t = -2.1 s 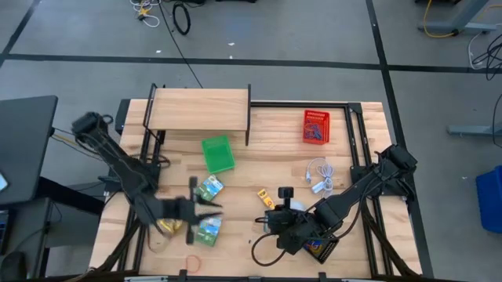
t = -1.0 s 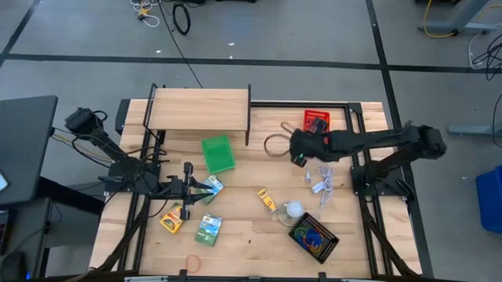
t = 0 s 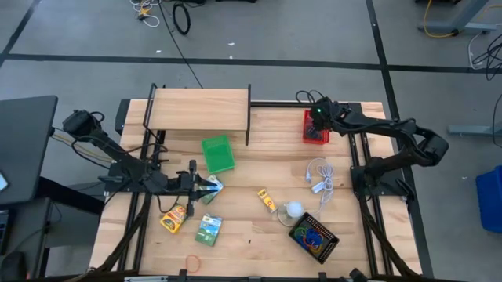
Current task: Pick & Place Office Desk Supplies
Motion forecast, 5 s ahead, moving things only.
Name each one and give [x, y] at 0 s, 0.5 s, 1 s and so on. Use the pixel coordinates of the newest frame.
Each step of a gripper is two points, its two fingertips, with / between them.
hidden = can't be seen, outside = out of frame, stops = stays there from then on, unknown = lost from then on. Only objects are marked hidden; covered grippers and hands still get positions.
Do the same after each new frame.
robot's left gripper: [218, 186]/[218, 191] [218, 186]/[218, 191] [218, 188]/[218, 193] [215, 206]/[212, 212] [200, 225]/[199, 231] [195, 255]/[194, 262] [196, 251]/[196, 258] [197, 249]/[199, 267] [192, 262]/[193, 279] [196, 265]/[196, 280] [198, 266]/[200, 278]
robot's right gripper: [315, 119]/[316, 118] [315, 120]/[322, 113] [314, 130]/[319, 124] [280, 133]/[283, 125] [277, 168]/[278, 157] [283, 194]/[283, 183] stops

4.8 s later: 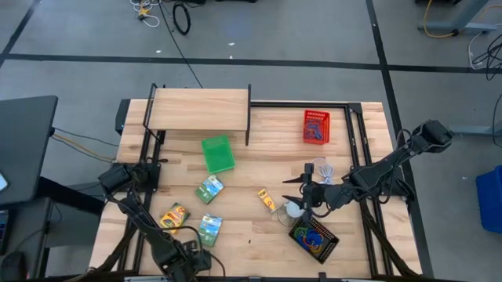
orange rubber band: hidden hidden hidden hidden hidden hidden [248, 193] [251, 192] [256, 194] [257, 195] [257, 198]
robot's left gripper: [199, 268]/outside [199, 265]/[200, 268] [209, 263]/[210, 263] [224, 254]/[224, 254] [237, 233]/[237, 233] [245, 209]/[245, 209] [247, 203]/[247, 203] [251, 201]/[251, 201] [255, 201]/[255, 201] [257, 203]/[256, 205] [250, 198]/[245, 217]
robot's right gripper: [282, 196]/[282, 183] [282, 196]/[282, 182] [282, 198]/[282, 185] [281, 213]/[278, 199] [269, 220]/[264, 207] [267, 216]/[262, 203] [258, 204]/[254, 190] [258, 203]/[253, 190] [256, 197]/[254, 189] [255, 193]/[255, 193] [255, 193]/[255, 193]

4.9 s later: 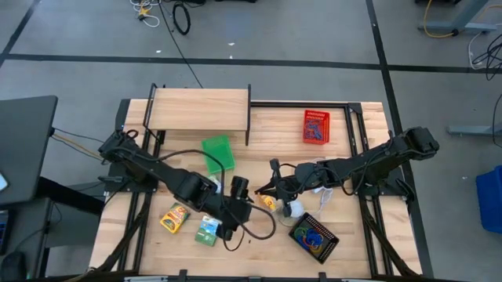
orange rubber band: [257, 197] [258, 199] [257, 185] hidden hidden hidden hidden hidden hidden hidden hidden
robot's left gripper: [254, 201]/[248, 219] [238, 195]/[234, 215] [223, 170]/[221, 189] [221, 164]/[220, 181] stops
robot's right gripper: [255, 193]/[255, 193] [255, 192]/[255, 192] [254, 183]/[254, 183] [267, 141]/[267, 141] [302, 123]/[302, 123] [323, 121]/[323, 121] [319, 122]/[320, 122] [312, 126]/[316, 121] [310, 126]/[315, 120] [315, 138]/[318, 132] [312, 131]/[316, 124]

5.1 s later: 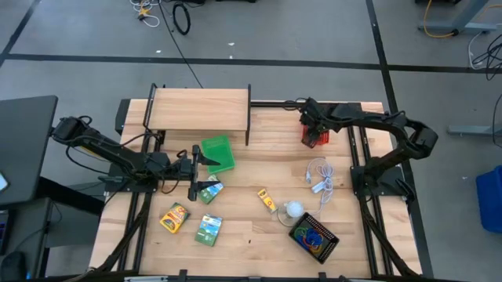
green plastic basket: [218, 154] [218, 154] [218, 154] [218, 154] [218, 155] [218, 156] [218, 157] [221, 161] [233, 179] [235, 201] [235, 201]
robot's right gripper: [310, 132]/[314, 126] [285, 142]/[287, 136] [261, 176]/[261, 168] [244, 182]/[241, 171] [231, 176]/[227, 166] [232, 170]/[229, 161] [234, 170]/[232, 165] [239, 176]/[238, 175] [251, 190]/[250, 189] [254, 211]/[252, 209] [249, 213]/[244, 204]

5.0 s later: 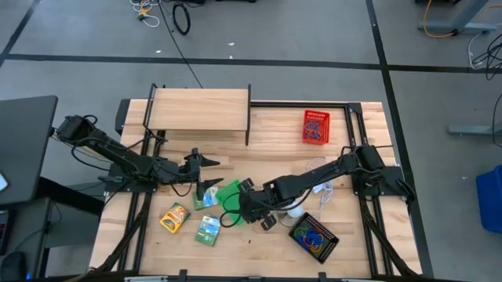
green plastic basket: [235, 201] [238, 204] [238, 202] [242, 196] stops
robot's left gripper: [221, 164]/[224, 179] [221, 164]/[224, 179] [221, 164]/[224, 179] [221, 164]/[224, 179] [222, 171]/[223, 186] [221, 190]/[218, 208] [211, 207]/[205, 224] [207, 202]/[202, 217] [208, 200]/[204, 215] [213, 195]/[212, 209] [213, 197]/[213, 211]
robot's right gripper: [249, 213]/[244, 204] [235, 196]/[235, 195] [237, 188]/[237, 187] [245, 180]/[245, 180] [239, 188]/[238, 185] [234, 201]/[232, 195] [219, 216]/[216, 209] [217, 217]/[214, 210] [223, 223]/[219, 216] [221, 205]/[217, 198] [226, 199]/[224, 191]

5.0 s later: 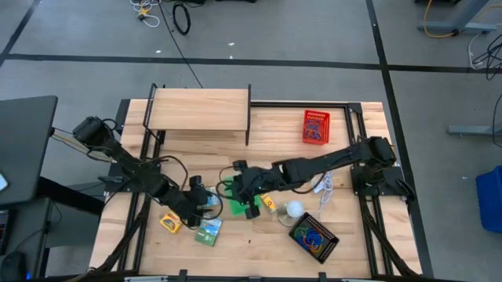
small green and blue box: [206, 198] [206, 198] [207, 193] [207, 192] [207, 193] [207, 193] [211, 193] [212, 199] [212, 201] [214, 202] [218, 202]
robot's left gripper: [213, 197]/[213, 211] [207, 201]/[207, 214] [207, 193]/[208, 204] [210, 198]/[210, 198] [208, 201]/[208, 201] [207, 201]/[207, 201] [210, 202]/[210, 202] [211, 210]/[211, 210] [210, 210]/[210, 210] [215, 209]/[215, 209] [220, 209]/[220, 209]
robot's right gripper: [226, 199]/[224, 191] [251, 197]/[251, 190] [255, 198]/[256, 190] [255, 198]/[256, 191] [256, 200]/[257, 192] [259, 206]/[259, 199] [248, 205]/[247, 192] [241, 198]/[239, 186] [234, 200]/[231, 189] [228, 203]/[225, 193] [226, 204]/[224, 196]

